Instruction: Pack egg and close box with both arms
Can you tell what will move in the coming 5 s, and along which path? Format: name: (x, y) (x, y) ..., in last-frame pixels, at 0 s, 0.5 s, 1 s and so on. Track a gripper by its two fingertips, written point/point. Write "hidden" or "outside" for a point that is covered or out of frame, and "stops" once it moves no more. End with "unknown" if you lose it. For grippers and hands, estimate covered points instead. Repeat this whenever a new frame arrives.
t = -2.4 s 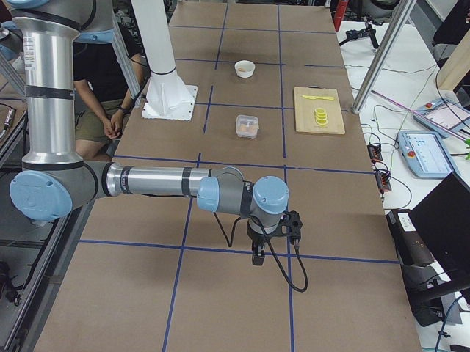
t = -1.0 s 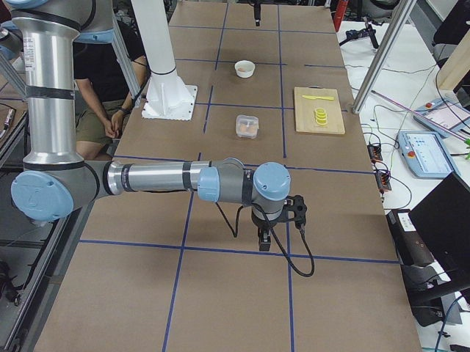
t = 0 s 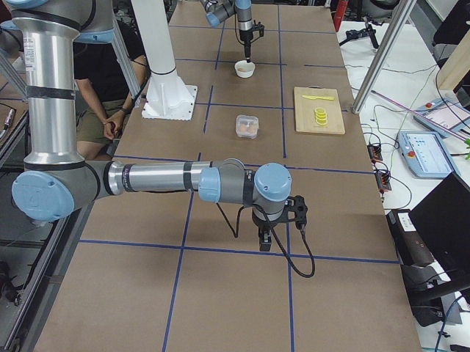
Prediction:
brown egg: (244, 71) (244, 71) (244, 71) (244, 71) (244, 71) (244, 70) (244, 60) (250, 68) (253, 80) (253, 92) (253, 103)
robot's left gripper: (249, 56)/(248, 63) (245, 62)/(244, 68) (244, 65)/(243, 72) (244, 66)/(243, 73) (243, 67)/(242, 73) (243, 68)/(242, 73) (244, 62)/(243, 66) (251, 63)/(251, 66) (250, 99)/(250, 100) (249, 118)/(248, 119) (252, 116)/(251, 118)

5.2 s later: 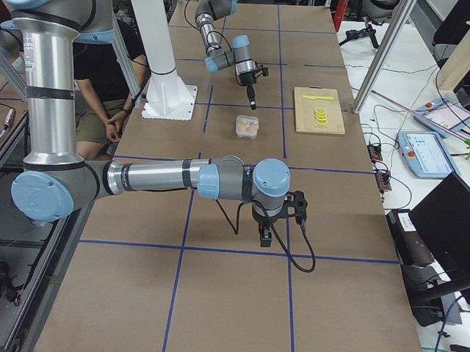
brown egg: (253, 107) hidden hidden hidden hidden (251, 123) stops
robot's left gripper: (254, 109)/(254, 111) (260, 88)/(260, 91) (272, 55)/(271, 62) (287, 19)/(284, 27) outside/(292, 6) outside/(293, 2) outside/(290, 2) outside/(288, 1) outside outside outside
robot's right gripper: (263, 214)/(264, 240) (265, 203)/(265, 228) (266, 165)/(266, 186) (256, 150)/(255, 154) (245, 129)/(245, 129) (248, 107)/(248, 107) (253, 89)/(252, 93) (266, 97)/(263, 111) (271, 133)/(272, 149) (271, 173)/(274, 195) (266, 200)/(268, 225)

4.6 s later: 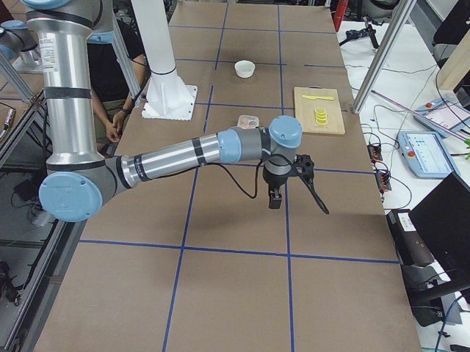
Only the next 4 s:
robot's right gripper: (269, 184)/(272, 207) (265, 202)/(267, 227) (259, 219)/(258, 246) (254, 233)/(254, 261) stops

